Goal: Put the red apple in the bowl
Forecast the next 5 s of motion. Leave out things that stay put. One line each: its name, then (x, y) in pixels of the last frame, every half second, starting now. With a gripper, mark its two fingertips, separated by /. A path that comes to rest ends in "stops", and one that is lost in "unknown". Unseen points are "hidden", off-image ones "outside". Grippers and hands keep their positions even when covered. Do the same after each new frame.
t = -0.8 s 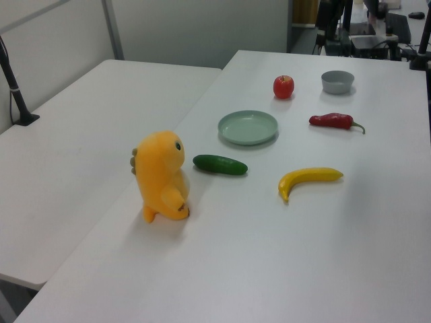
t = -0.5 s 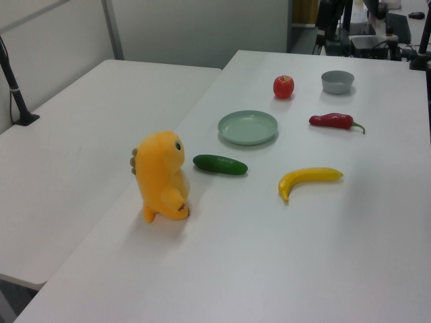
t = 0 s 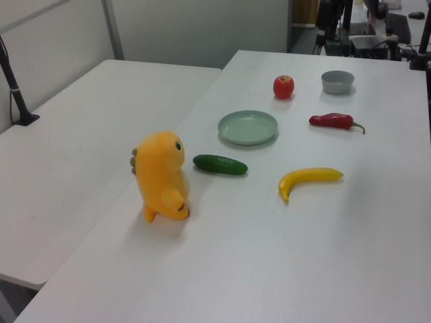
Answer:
red apple: (284, 87) (284, 87) (284, 87) (284, 87) (284, 87) (284, 87) (284, 87) (284, 87) (283, 87) (282, 82) (286, 64)
gripper: (330, 35)/(320, 44) (330, 35)/(320, 44) (339, 40)/(331, 49) (315, 26)/(307, 35) (299, 17)/(291, 29) (290, 39)/(282, 53) (284, 66)/(276, 81) (284, 75)/(276, 90) (287, 78)/(280, 95) (285, 81)/(280, 95) (288, 59)/(281, 72)

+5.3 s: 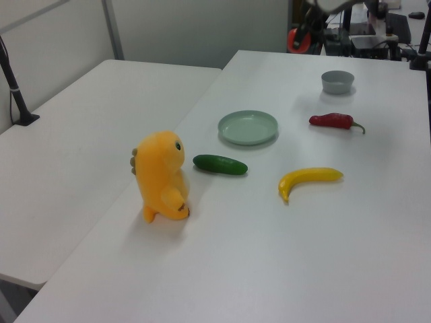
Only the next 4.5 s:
red apple: (299, 41) (335, 31) (352, 38) (349, 55) (340, 68) (337, 70) (342, 77) stops
gripper: (302, 36)/(295, 48) (340, 22)/(334, 33) (361, 31)/(360, 41) (349, 51)/(348, 64) (341, 63)/(339, 77) (338, 65)/(335, 79) (338, 62)/(334, 78) (333, 34)/(325, 48) (351, 1)/(338, 4) (352, 4)/(338, 4)

